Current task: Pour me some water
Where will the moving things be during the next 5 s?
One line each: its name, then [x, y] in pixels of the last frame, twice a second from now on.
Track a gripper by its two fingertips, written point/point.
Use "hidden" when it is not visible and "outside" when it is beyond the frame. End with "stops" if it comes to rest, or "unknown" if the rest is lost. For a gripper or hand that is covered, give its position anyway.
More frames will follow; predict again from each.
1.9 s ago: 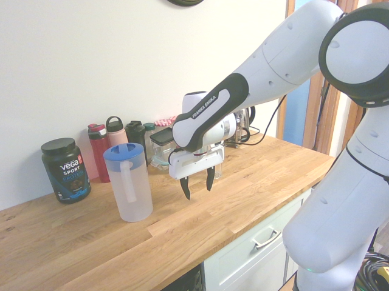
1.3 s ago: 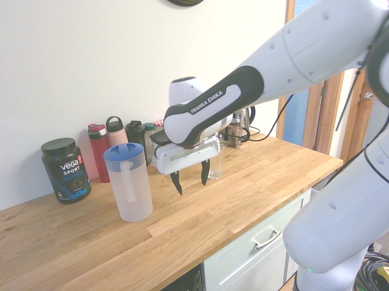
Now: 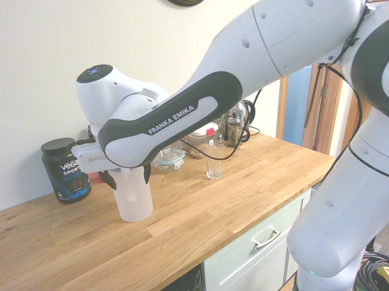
translucent pitcher with blue lid: [129, 182] [129, 182] [129, 182] [129, 181] [130, 179] [134, 177] [148, 174] [184, 164] [226, 151] [245, 143] [246, 140]
black two-finger gripper: [116, 190]/[146, 184] [110, 187]/[139, 181] [115, 185]/[136, 181] [120, 184]/[136, 181] [124, 182]/[135, 181] [133, 178]/[141, 175] [154, 167]/[160, 163] [198, 153]/[201, 151] [245, 141]/[246, 138] [263, 133]/[261, 131] [262, 130]/[260, 127]

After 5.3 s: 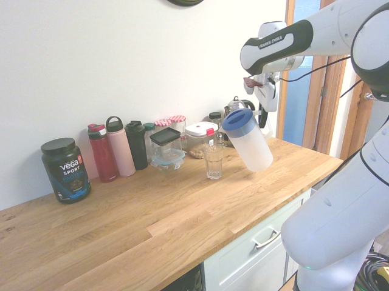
translucent pitcher with blue lid: [248, 139] [249, 139] [250, 140] [249, 138] [249, 137] [251, 135] [243, 134] [225, 135] [207, 137] [176, 150] [140, 168]
black two-finger gripper: [262, 129]/[260, 126] [260, 128]/[258, 126] [259, 130]/[257, 128] [256, 127]/[254, 125] [254, 126]/[252, 124] [259, 124]/[257, 122] [253, 126]/[252, 124] [236, 132]/[238, 129] [219, 137]/[223, 134] [189, 152]/[194, 149] [150, 171]/[156, 168]

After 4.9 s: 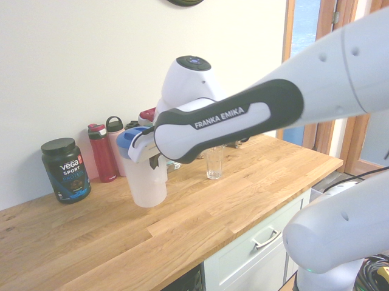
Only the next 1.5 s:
translucent pitcher with blue lid: [143, 167] [124, 179] [124, 181] [125, 182]
black two-finger gripper: [153, 170]/[159, 167] [132, 179]/[136, 176] [129, 180]/[139, 173] [128, 181]/[144, 170]

